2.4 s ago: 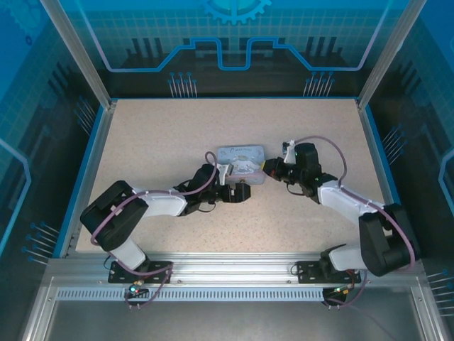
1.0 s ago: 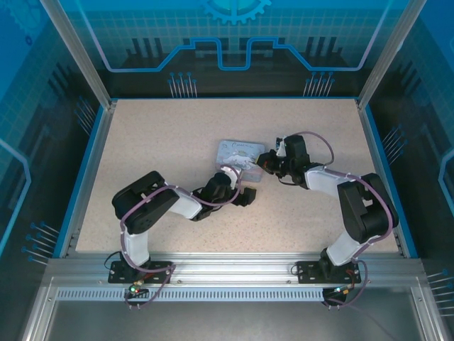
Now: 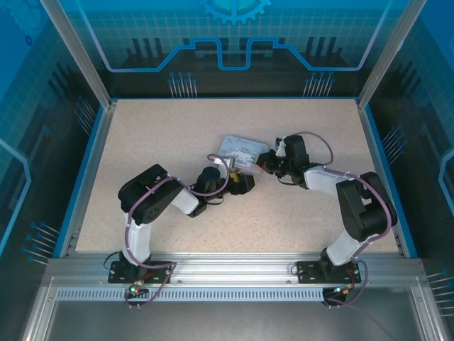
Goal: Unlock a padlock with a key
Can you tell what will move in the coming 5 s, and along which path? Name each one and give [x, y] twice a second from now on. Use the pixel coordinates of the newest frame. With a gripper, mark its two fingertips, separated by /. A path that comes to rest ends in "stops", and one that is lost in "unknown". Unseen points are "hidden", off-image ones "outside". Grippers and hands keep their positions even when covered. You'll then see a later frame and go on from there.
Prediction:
robot's left gripper: [239, 172]/[254, 174] [240, 174]/[251, 175] [239, 175]/[247, 174] [239, 175]/[245, 174] [239, 175]/[241, 175] [239, 175]/[241, 174] [241, 170]/[242, 169] [238, 171]/[239, 170] [238, 170]/[239, 169] stops
robot's right gripper: [257, 160]/[258, 160] [257, 159]/[257, 159] [257, 159]/[257, 159] [257, 159]/[257, 159] [257, 159]/[257, 159] [257, 159]/[257, 159] [258, 146]/[259, 147] [262, 167]/[263, 168] [258, 173]/[258, 173] stops

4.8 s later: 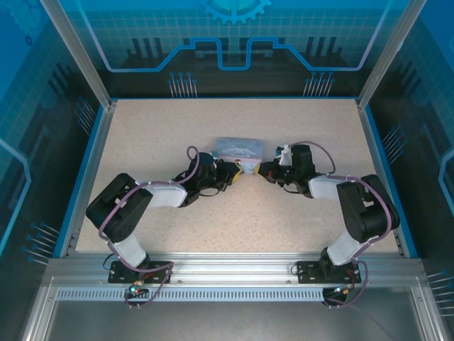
robot's right gripper: [257, 169]/[257, 169] [263, 177]/[263, 177] [259, 177]/[259, 177] [260, 174]/[260, 174] [255, 172]/[255, 173] [254, 171]/[254, 172] [253, 171]/[253, 171] [252, 170]/[252, 170] [251, 168]/[251, 169] [248, 166]/[249, 166] [244, 165]/[244, 166]

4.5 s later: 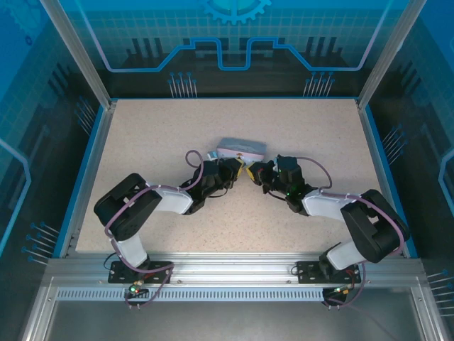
robot's right gripper: [249, 166]/[249, 166] [244, 165]/[244, 166] [241, 165]/[241, 166] [243, 166]/[244, 169] [247, 156]/[252, 168] [255, 169]/[261, 177] [250, 169]/[253, 173] [249, 167]/[251, 170] [250, 172]/[253, 176] [250, 171]/[252, 175] [249, 171]/[249, 172]

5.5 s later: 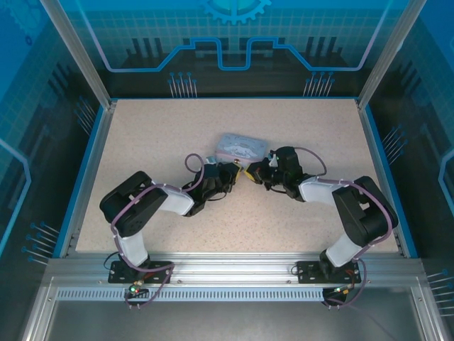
robot's right gripper: [246, 169]/[246, 169] [245, 166]/[247, 171] [254, 169]/[260, 176] [262, 170]/[270, 170] [255, 174]/[263, 171] [250, 179]/[258, 174] [247, 181]/[254, 176] [246, 182]/[252, 177] [246, 178]/[250, 175] [247, 177]/[249, 177] [255, 174]/[263, 172]

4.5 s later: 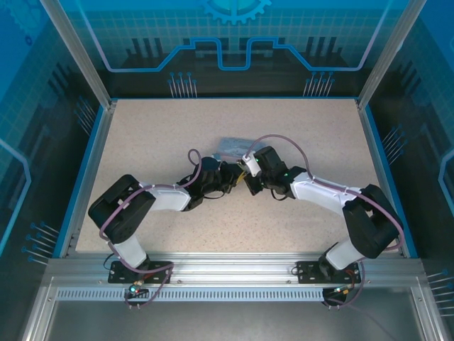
light blue and pink tin box: [240, 156] [240, 156] [241, 157] [239, 159] [232, 163] [227, 166] stops
small padlock: [240, 166] [240, 167] [240, 169] [238, 175] [235, 182] [232, 184] stops
small silver keys: hidden hidden [247, 177] [244, 184] [236, 190] [229, 191] stops
robot's left gripper: [242, 168]/[243, 166] [242, 168]/[242, 166] [240, 170]/[241, 169] [240, 177]/[241, 176] [230, 185]/[239, 180] [213, 179]/[232, 171] [200, 173]/[220, 163] [190, 165]/[211, 155] [197, 169]/[217, 159] stops
robot's right gripper: [248, 177]/[248, 177] [254, 175]/[262, 172] [253, 173]/[260, 174] [247, 177]/[254, 178] [247, 169]/[253, 171] [249, 160]/[256, 162] [252, 174]/[260, 177] [241, 181]/[249, 184] [236, 188]/[242, 190] [232, 185]/[238, 187] [230, 185]/[236, 186]

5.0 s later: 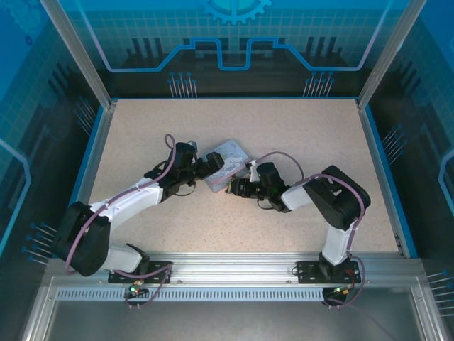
robot's left gripper: [200, 169]/[218, 158] [200, 168]/[219, 157] [200, 168]/[219, 157] [199, 169]/[218, 158] [189, 174]/[210, 164] [182, 175]/[205, 167] stops
robot's right gripper: [230, 185]/[236, 186] [232, 185]/[235, 186] [233, 187]/[234, 187] [235, 189]/[236, 189] [236, 190]/[237, 190] [236, 190]/[236, 190] [234, 189]/[235, 189] [236, 187]/[236, 188] [236, 186]/[236, 186] [237, 184]/[237, 184] [239, 182]/[240, 183]

